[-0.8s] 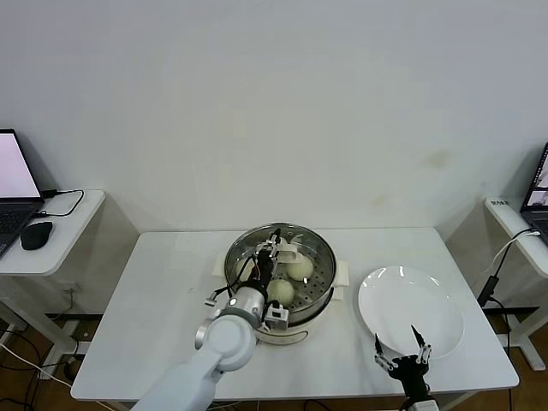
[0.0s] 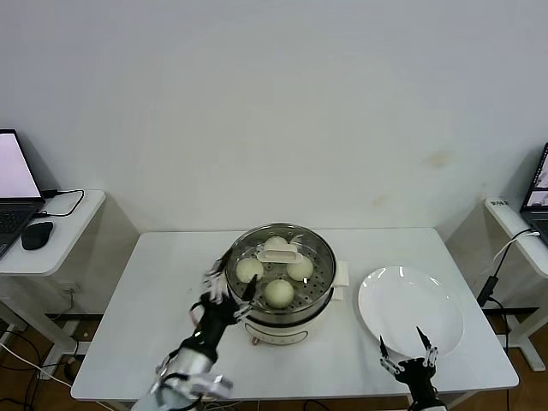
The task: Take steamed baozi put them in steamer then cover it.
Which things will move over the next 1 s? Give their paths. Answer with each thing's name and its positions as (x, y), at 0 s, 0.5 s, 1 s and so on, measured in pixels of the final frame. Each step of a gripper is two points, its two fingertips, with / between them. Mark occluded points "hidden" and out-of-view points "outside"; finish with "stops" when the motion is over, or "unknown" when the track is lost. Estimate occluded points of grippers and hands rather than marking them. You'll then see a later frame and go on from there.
robot's left gripper: (235, 248)/(258, 274) (159, 300)/(201, 307) (139, 335)/(180, 335)

